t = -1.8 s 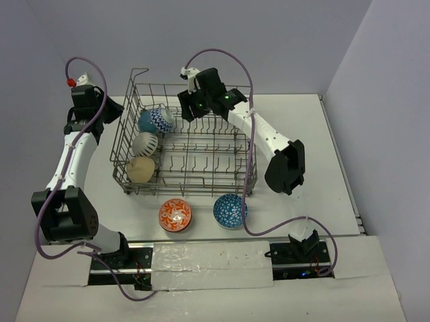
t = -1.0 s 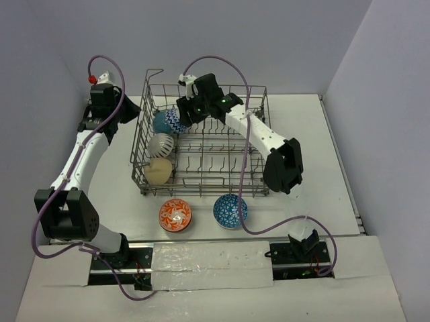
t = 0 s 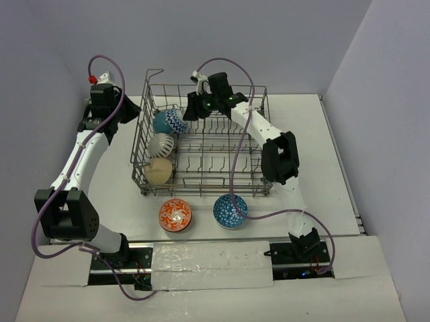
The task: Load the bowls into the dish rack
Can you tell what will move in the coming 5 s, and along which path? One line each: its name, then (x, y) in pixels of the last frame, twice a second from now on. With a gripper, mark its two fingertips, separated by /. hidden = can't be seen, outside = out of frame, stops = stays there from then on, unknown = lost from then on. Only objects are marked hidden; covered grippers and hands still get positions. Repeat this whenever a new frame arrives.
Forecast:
robot's right gripper: (183, 118)/(189, 116) (179, 115)/(185, 113) (180, 119)/(185, 117) (181, 119)/(184, 118) (182, 116)/(182, 116) (183, 117)/(183, 117) (188, 117)/(188, 117) (188, 117)/(188, 117) (188, 118)/(188, 118) (186, 121)/(190, 119) (192, 115)/(198, 111)

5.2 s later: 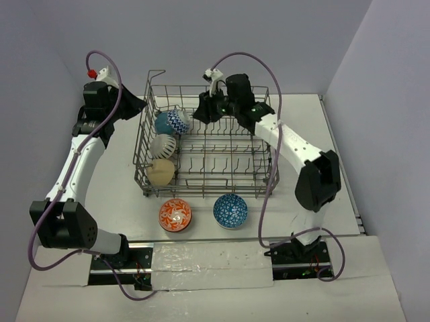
orange floral bowl: (175, 215) (175, 215) (175, 215) (175, 215) (175, 215) hidden hidden hidden hidden (175, 209) (172, 203)
robot's left gripper: (144, 104)/(145, 103) (144, 102)/(145, 102) (140, 103)/(141, 102) (135, 103)/(136, 102) stops
robot's right gripper: (192, 116)/(199, 111) (185, 160)/(190, 151) (180, 210)/(182, 199) (180, 231)/(181, 219) (180, 235)/(180, 223) (177, 234)/(178, 224) (177, 231)/(177, 229) (176, 230)/(176, 229) (176, 226)/(176, 225) (175, 221)/(175, 221) (174, 216)/(174, 216)

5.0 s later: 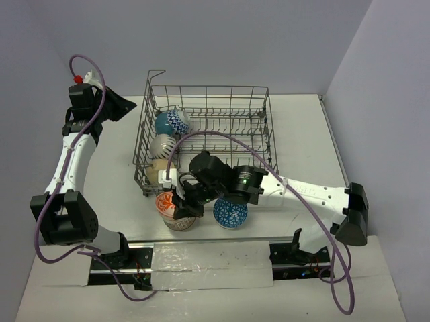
orange floral bowl: (171, 205) (174, 183) (179, 162) (192, 149) (195, 141) (195, 143) (197, 139) (200, 135) (203, 136) (206, 131) (209, 123)
robot's left gripper: (134, 104)/(135, 104) (133, 105)/(134, 104) (121, 104)/(124, 101) (124, 83)/(129, 82) (167, 99)/(170, 100) (182, 103)/(184, 104) (186, 112)/(187, 113) (191, 116)/(191, 118) (198, 121)/(197, 123) (197, 100)/(197, 102) (188, 90)/(190, 91)
robot's right gripper: (173, 217)/(173, 216) (177, 192)/(177, 191) (182, 167)/(182, 166) (194, 150)/(194, 149) (198, 135)/(198, 135) (199, 132)/(199, 132) (202, 126)/(202, 126) (204, 125)/(204, 125) (206, 126)/(206, 126) (210, 117)/(209, 117) (212, 101)/(212, 101)

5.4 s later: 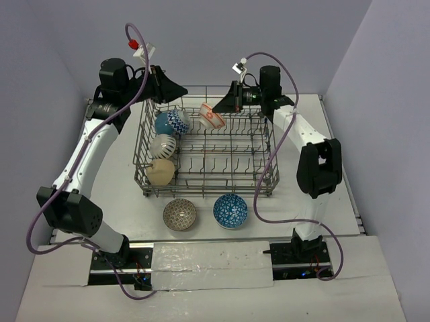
orange floral bowl: (212, 117) (218, 128) (224, 132) (228, 134) (225, 135) (224, 137) (223, 137) (222, 137) (217, 139) (219, 141) (219, 142)
robot's left gripper: (184, 90)/(187, 90) (176, 101)/(179, 101) (174, 108)/(177, 108) (174, 109)/(178, 109) (174, 109)/(178, 109) (175, 109)/(178, 109) (176, 111)/(179, 110) (178, 115)/(182, 115) (179, 116)/(183, 115) (181, 118)/(185, 118) (204, 124)/(207, 125)
robot's right gripper: (212, 110)/(212, 110) (210, 123)/(211, 123) (212, 131)/(213, 131) (215, 135)/(215, 135) (210, 136)/(211, 135) (208, 136)/(209, 135) (207, 139)/(211, 137) (207, 140)/(213, 135) (204, 129)/(213, 123) (211, 126)/(221, 120) (241, 108)/(254, 105)

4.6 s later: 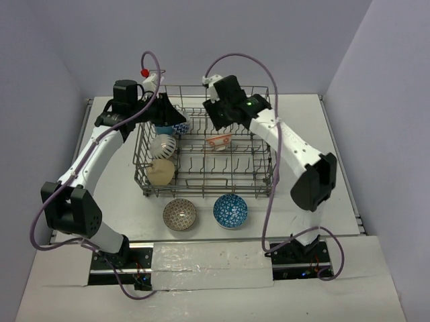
orange floral bowl: (219, 142) (219, 142) (219, 142) (219, 142) (219, 141) (218, 140) (217, 136) (224, 111) (229, 102) (238, 102) (236, 104)
robot's left gripper: (182, 119)/(186, 119) (205, 126)/(209, 127) (211, 122)/(215, 124) (216, 129)/(220, 132) (218, 136)/(222, 139) (222, 138)/(223, 139) (225, 135)/(225, 135) (228, 106)/(229, 106) (230, 95)/(230, 95) (238, 93)/(238, 92) (232, 95)/(232, 95)
robot's right gripper: (214, 123)/(225, 117) (242, 115)/(256, 112) (243, 147)/(255, 143) (242, 150)/(255, 145) stops

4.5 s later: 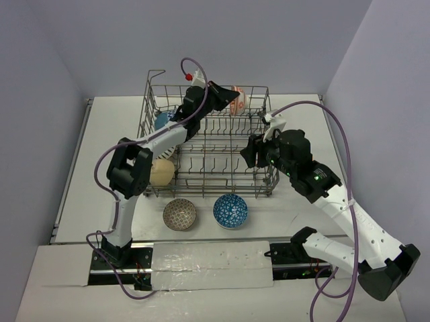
orange floral bowl: (238, 101) (236, 104) (234, 106) (233, 108) (234, 107) (234, 107) (232, 107) (230, 109) (228, 117) stops
robot's left gripper: (238, 92)/(238, 92) (232, 95)/(232, 95) (229, 98)/(229, 97) (227, 99)/(227, 99) (227, 98)/(227, 98) (230, 98)/(230, 98) (228, 98)/(228, 98) (223, 104)/(225, 99) (218, 113)/(222, 107) (213, 115)/(220, 106) (222, 99)/(232, 94)
robot's right gripper: (240, 151)/(254, 146) (240, 151)/(254, 146) (240, 151)/(254, 146) (239, 152)/(253, 146) (238, 152)/(252, 147) (238, 152)/(252, 147) (237, 153)/(250, 147) (236, 155)/(249, 148) stops

